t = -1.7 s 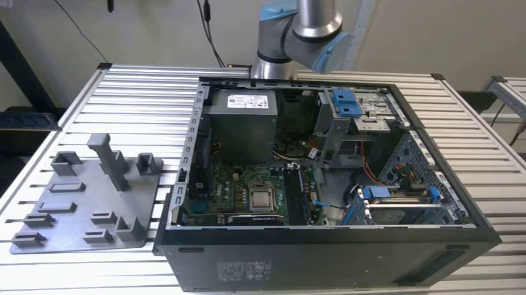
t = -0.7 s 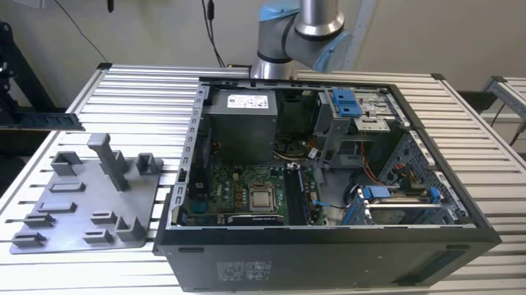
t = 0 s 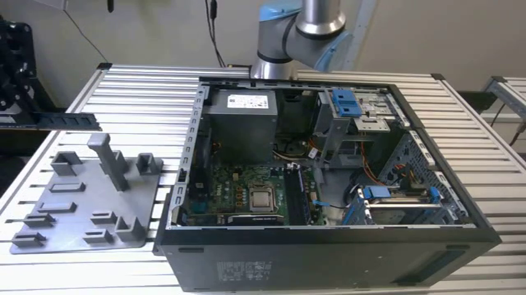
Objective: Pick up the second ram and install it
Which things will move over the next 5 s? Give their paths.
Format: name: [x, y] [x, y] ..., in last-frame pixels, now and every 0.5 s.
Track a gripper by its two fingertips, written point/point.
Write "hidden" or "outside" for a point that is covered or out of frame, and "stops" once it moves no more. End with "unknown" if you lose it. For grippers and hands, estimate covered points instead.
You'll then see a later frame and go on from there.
RAM stick: [43, 121] [55, 121] [68, 121] [82, 121] [97, 121] [113, 121] [129, 122] [145, 123] [162, 123] [181, 124] [199, 124]
gripper: [31, 121]/[29, 124] [44, 121]/[43, 124] [58, 121]/[57, 124] [73, 121]/[72, 124] [88, 121]/[87, 123] [103, 121]/[102, 123] [120, 121]/[119, 124] [138, 121]/[137, 124] [155, 122]/[154, 124] [173, 122]/[172, 125] [191, 123]/[190, 125]

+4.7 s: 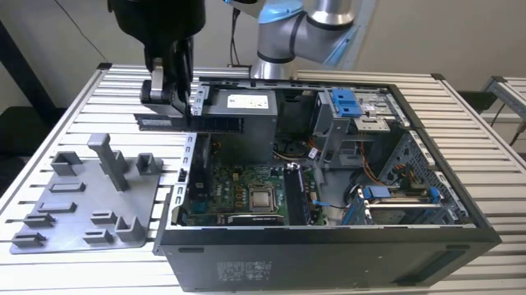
RAM stick: [189, 124] [206, 124] [224, 125] [241, 126] [258, 127] [275, 127] [292, 128] [308, 129] [323, 129] [332, 130] [337, 130]
gripper: [180, 122]/[180, 125] [198, 123]/[197, 125] [215, 123]/[215, 126] [232, 124]/[232, 126] [250, 124]/[250, 127] [267, 125]/[267, 127] [283, 126]/[283, 128] [298, 126]/[298, 129] [313, 127]/[313, 129] [325, 127]/[326, 130] [330, 127]/[331, 130]

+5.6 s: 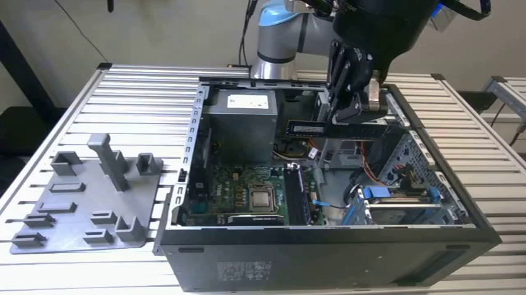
RAM stick: [337, 130] [335, 125] [333, 119] [330, 113] [326, 106] [322, 100] [319, 95] stops
gripper: [330, 127]/[331, 130] [330, 126]/[330, 129] [327, 119]/[327, 121] [323, 111]/[323, 114] [319, 104]/[319, 106] [314, 98]/[315, 100] [312, 93]/[312, 95] stops

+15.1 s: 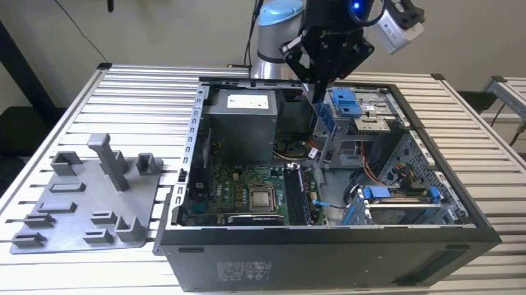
RAM stick: [318, 103] [318, 104] [318, 104] [317, 105] [317, 106] [317, 109] [316, 112] [315, 115] [314, 117] [313, 120] [312, 123]
gripper: [316, 98]/[313, 98] [316, 98]/[314, 99] [317, 99]/[314, 99] [317, 99]/[314, 99] [317, 99]/[314, 99] [316, 101]/[314, 101] [316, 105]/[313, 105] [315, 109]/[312, 109] [314, 112]/[311, 112] [313, 114]/[311, 113] [312, 116]/[310, 116]

